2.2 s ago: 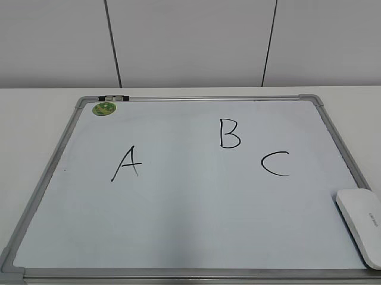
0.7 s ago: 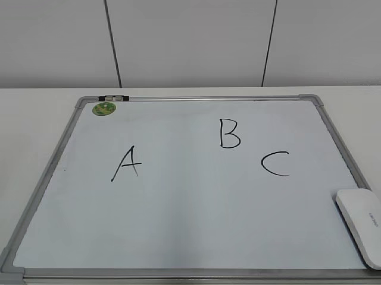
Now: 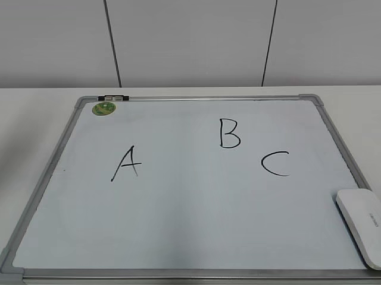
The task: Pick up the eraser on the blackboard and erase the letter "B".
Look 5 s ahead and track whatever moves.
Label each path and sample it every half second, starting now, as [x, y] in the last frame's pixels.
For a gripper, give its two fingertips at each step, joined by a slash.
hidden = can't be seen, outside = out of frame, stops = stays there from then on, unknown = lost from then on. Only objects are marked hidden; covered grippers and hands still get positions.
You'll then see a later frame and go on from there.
robot's left gripper: outside/[22, 97] [31, 134]/[59, 133] [53, 147]/[77, 146] [62, 146]/[78, 146] [66, 149]/[81, 149] [72, 155]/[80, 154] [78, 154]/[79, 154] stops
robot's right gripper: outside outside outside outside outside outside outside outside outside outside [372, 223]/outside

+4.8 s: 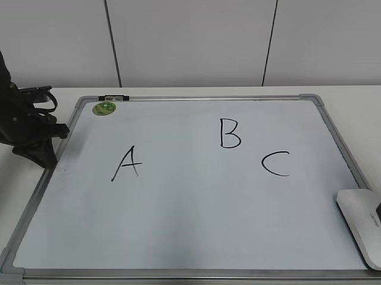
white board eraser: [369, 228] [369, 228] [369, 228] [369, 228] [369, 228] [369, 228] [370, 227] [361, 204] [342, 162] [303, 129] [265, 117]
robot's right gripper: outside [360, 220]/outside [357, 230]/outside [351, 223]/outside [350, 221]/outside [350, 230]/outside [351, 229]/outside [354, 213]/outside [329, 168]/[363, 160] [283, 129]/[312, 122] [246, 117]/[271, 110]

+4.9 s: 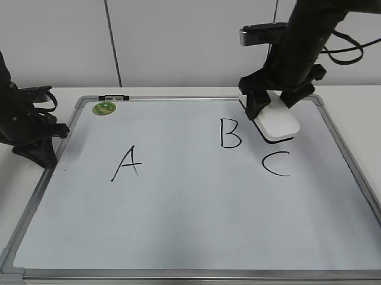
white board eraser: [269, 116] [242, 123] [230, 130] [224, 134] [240, 127] [258, 124] [228, 132] [213, 127] [265, 88] [311, 102] [355, 141]
robot's right gripper: [251, 117]/[277, 110] [228, 122]/[250, 115] [208, 139]/[229, 131] [212, 137]/[232, 127] [230, 129]/[250, 121] [249, 125]/[270, 119] [230, 131]/[250, 122] [196, 134]/[217, 123] [229, 76]/[253, 64] [341, 100]/[375, 94] [339, 140]/[372, 138]

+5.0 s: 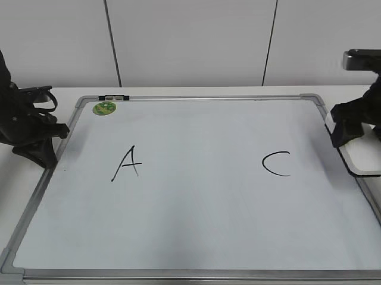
white board eraser: [359, 144] [339, 157] [336, 157] stops
robot's left gripper: [77, 156]/[78, 156] [77, 156]/[78, 156] [77, 156]/[78, 156] [76, 156]/[78, 156] [68, 124]/[84, 124] [56, 52]/[75, 51] outside outside outside outside outside
robot's right gripper: [337, 142]/[369, 140] [319, 153]/[348, 151] [317, 157]/[345, 154] [317, 145]/[348, 144] [331, 92]/[365, 90] [370, 29]/outside outside outside outside outside outside

